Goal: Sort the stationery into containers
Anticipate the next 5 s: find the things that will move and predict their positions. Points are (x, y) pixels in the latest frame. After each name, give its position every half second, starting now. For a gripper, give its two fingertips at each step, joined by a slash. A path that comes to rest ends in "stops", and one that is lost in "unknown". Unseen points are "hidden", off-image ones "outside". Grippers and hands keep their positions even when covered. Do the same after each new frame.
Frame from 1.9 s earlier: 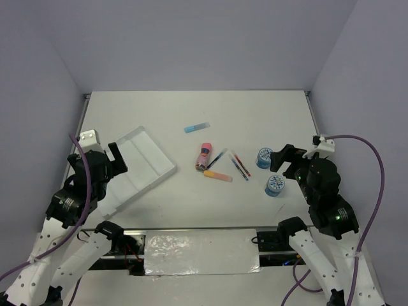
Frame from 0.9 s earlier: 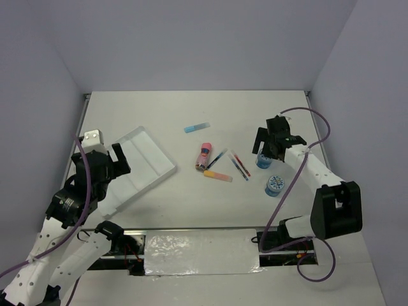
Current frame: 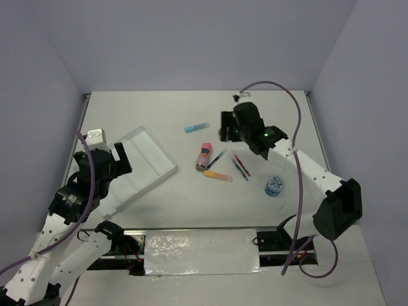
blue round jar: (226, 133) (158, 138) (152, 138) (146, 137) (146, 145) stops
blue round jar: (275, 185) hidden hidden (275, 185) (275, 185) (275, 185) (275, 185) (275, 185) (272, 185) (258, 180) (196, 161)
robot's left gripper: (101, 162)/(126, 156) (89, 164)/(115, 155) (94, 163)/(119, 155) (94, 163)/(119, 155) (94, 163)/(120, 155) (90, 165)/(115, 156) (91, 165)/(116, 156) (91, 165)/(116, 156) (92, 165)/(117, 155) (92, 165)/(117, 155) (89, 165)/(114, 155)
robot's right gripper: (221, 131)/(238, 131) (155, 137)/(169, 133) (138, 128)/(151, 124) (141, 136)/(153, 131) (139, 136)/(156, 129) (237, 137)/(259, 142) (264, 163)/(285, 173) (267, 169)/(287, 180) (266, 175)/(284, 186) (263, 177)/(278, 184) (190, 153)/(205, 153)

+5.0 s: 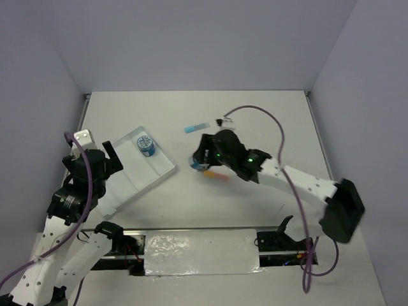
blue round jar: (198, 161) (162, 151) (155, 153) (157, 156) stops
pink-capped tube: hidden (203, 156) (203, 156) (203, 156) (203, 156) (203, 156) (199, 156) (176, 151) (136, 147) (135, 160) (136, 161)
robot's right gripper: (195, 154)/(210, 154) (148, 139)/(163, 136) (150, 150)/(164, 147) (153, 146)/(173, 141) (199, 141)/(219, 142) (196, 151)/(215, 152) (196, 156)/(206, 157) (169, 149)/(179, 147) (131, 151)/(139, 145) (128, 164)/(139, 155) (142, 150)/(160, 140)

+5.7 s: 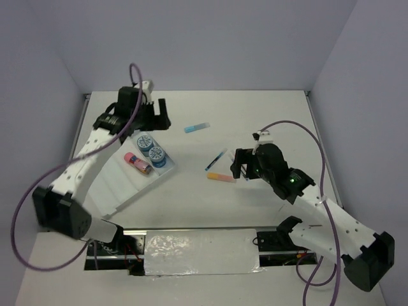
blue highlighter: (197, 128) (197, 127) (197, 127) (190, 123) (152, 101) (104, 154) (114, 169) (121, 175) stops
orange highlighter: (221, 177) (221, 177) (221, 177) (221, 177) (221, 177) (221, 177) (221, 177) (221, 177) (221, 177) (220, 178) (209, 188)
robot's left gripper: (148, 124)/(169, 123) (185, 110)/(201, 115) (187, 120)/(201, 130) (196, 127)/(200, 129) (175, 101)/(181, 101) (100, 158)/(104, 154) (110, 173)/(114, 169) (108, 172)/(123, 157) (113, 151)/(134, 143) (118, 160)/(140, 157) (118, 160)/(140, 157)
robot's right gripper: (231, 166)/(252, 165) (231, 166)/(249, 163) (234, 178)/(250, 171) (234, 179)/(250, 172) (235, 180)/(251, 172) (232, 182)/(247, 174) (229, 185)/(244, 176) (224, 183)/(239, 175) (215, 190)/(230, 177) (213, 184)/(223, 171) (206, 192)/(209, 187)

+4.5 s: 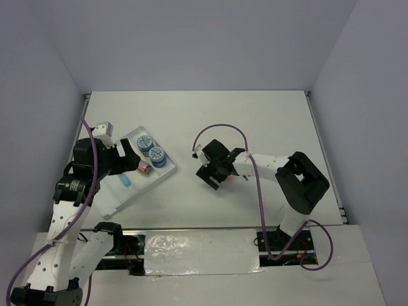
orange highlighter: (221, 177) (210, 188) (154, 173) (116, 170) (116, 179) (117, 182) (117, 182) hidden (117, 182) stops
blue pen: hidden hidden hidden (216, 159) (216, 159) (216, 159) (216, 159) (216, 159) (216, 159) (209, 154) (158, 134)
robot's left gripper: (118, 161)/(140, 157) (118, 160)/(140, 157) (82, 167)/(105, 155) (75, 172)/(98, 159) (75, 173)/(97, 160) (82, 165)/(105, 154) (192, 130)/(211, 136) (203, 156)/(215, 163) (214, 154)/(221, 159) (217, 156)/(217, 157) (146, 117)/(147, 117)
robot's right gripper: (213, 185)/(223, 170) (208, 191)/(211, 187) (146, 172)/(150, 168) (110, 169)/(115, 166) (105, 175)/(118, 167) (128, 167)/(147, 155) (244, 158)/(264, 155) (251, 174)/(271, 171) (247, 175)/(268, 171) (252, 174)/(272, 171) (251, 175)/(272, 171)

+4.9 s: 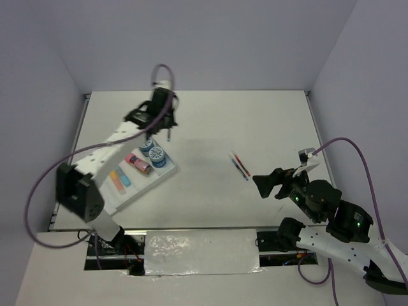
blue pen: (169, 128) (78, 181) (87, 184) (98, 186) (102, 186) stops
blue pen: (238, 167) (238, 167) (238, 167) (238, 167) (238, 167) (238, 167) (238, 167) (233, 168) (188, 168) (167, 169) (157, 165)
robot's left gripper: (169, 121)/(170, 121) (72, 177)/(72, 177) (87, 180)/(87, 180) (82, 188)/(94, 174) (85, 171)/(103, 155) (97, 166)/(115, 152) (99, 166)/(118, 153) (99, 166)/(118, 153) (147, 154)/(162, 152) (154, 150)/(167, 150) (156, 147)/(159, 147)
robot's right gripper: (252, 175)/(272, 171) (238, 180)/(258, 172) (233, 181)/(251, 172) (227, 180)/(246, 171) (240, 163)/(252, 161) (237, 163)/(243, 160) (233, 165)/(238, 163) (232, 166)/(234, 165) (182, 164)/(183, 164) (163, 162)/(163, 161) (154, 158)/(162, 153)

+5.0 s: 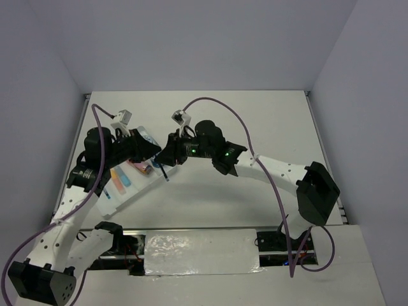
blue pen: (160, 164) (107, 173) (96, 182) (94, 186) (94, 189) stops
red pen: hidden (241, 164) (241, 164) (241, 164) (241, 164) (241, 164) (230, 168) (195, 161) (178, 163) (100, 178) (97, 184)
robot's left gripper: (158, 148)/(160, 147) (99, 162)/(102, 160) (84, 173)/(88, 171) (75, 178)/(89, 169) (73, 174)/(94, 160) (80, 167)/(101, 154) (124, 154)/(144, 147) (185, 148)/(198, 150) (183, 145)/(187, 145) (89, 173)/(93, 171) (77, 182)/(94, 171)
robot's right gripper: (155, 158)/(160, 155) (200, 138)/(216, 134) (208, 145)/(224, 140) (207, 148)/(223, 143) (223, 146)/(242, 145) (236, 162)/(246, 161) (228, 165)/(228, 165) (192, 161)/(192, 160) (189, 159)/(192, 153) (209, 159)/(222, 156) (212, 161)/(225, 157)

